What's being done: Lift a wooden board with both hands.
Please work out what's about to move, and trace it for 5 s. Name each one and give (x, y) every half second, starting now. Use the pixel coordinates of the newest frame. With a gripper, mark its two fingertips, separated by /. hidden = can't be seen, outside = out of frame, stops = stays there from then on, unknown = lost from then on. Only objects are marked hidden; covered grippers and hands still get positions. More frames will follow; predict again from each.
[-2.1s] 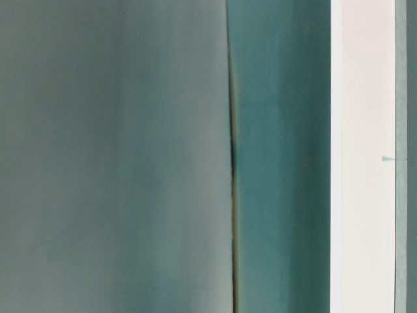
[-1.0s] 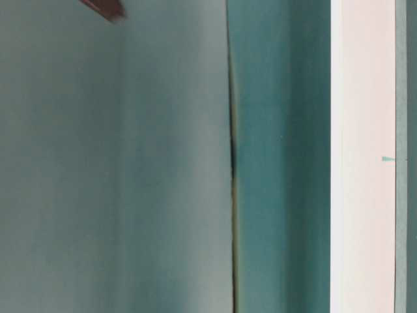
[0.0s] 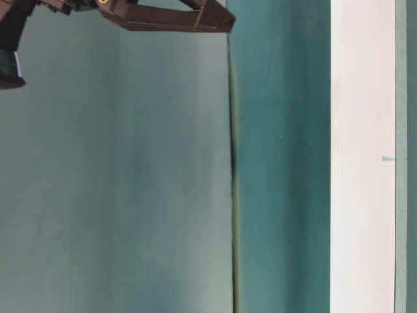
white wooden board: (363, 158) (363, 158) (363, 158) (363, 158) (363, 158) (363, 158) (366, 157) (329, 157) (259, 156) (182, 153) (112, 150)
right gripper: (235, 20)/(229, 29) (262, 10)/(244, 25) (308, 5)/(278, 24) (375, 4)/(333, 23) (400, 2)/(363, 18) (391, 8)/(374, 18) (391, 5)/(377, 14) (355, 4)/(341, 14) (282, 2)/(269, 10) (201, 0)/(190, 3) (130, 0)/(120, 1)
left gripper: outside outside (315, 312)/(285, 312) (375, 312)/(337, 311) (396, 312)/(362, 310) (386, 312)/(369, 312) (387, 312)/(371, 312) (348, 312)/(333, 312) (277, 312)/(264, 312) (202, 312)/(190, 312) (129, 312)/(119, 312)

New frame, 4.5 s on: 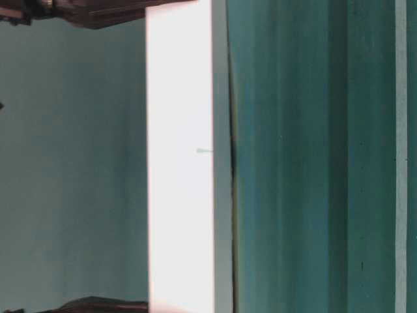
white wooden board: (180, 153) (111, 150) (69, 149) hidden hidden hidden hidden (99, 157) (188, 161) (256, 164) (299, 163)
right gripper: (200, 0)/(189, 3) (128, 0)/(119, 1) (85, 0)/(76, 0) outside outside outside outside (120, 2)/(109, 9) (202, 9)/(192, 17) (271, 19)/(261, 27) (316, 15)/(307, 24)
left gripper: (201, 312)/(189, 312) (128, 312)/(117, 312) (83, 312)/(74, 312) outside outside outside outside (114, 312)/(103, 312) (212, 312)/(200, 312) (283, 312)/(271, 312) (324, 312)/(312, 312)

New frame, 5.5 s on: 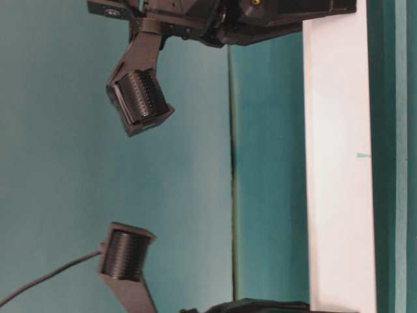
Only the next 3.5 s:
white wooden board: (339, 157) (352, 159) (359, 159) stops
right gripper: (356, 5)/(345, 16) (370, 7)/(358, 17) (381, 8)/(369, 18) (386, 8)/(373, 18) (394, 4)/(371, 17) (397, 0)/(360, 18) (311, 32)/(280, 49) (223, 65)/(203, 80)
left gripper: (360, 312)/(349, 310) (376, 312)/(364, 312) (380, 312)/(368, 312) (383, 312)/(369, 312) (390, 312)/(366, 312) (386, 312)/(349, 312) (280, 312)/(250, 312) (176, 312)/(155, 312)

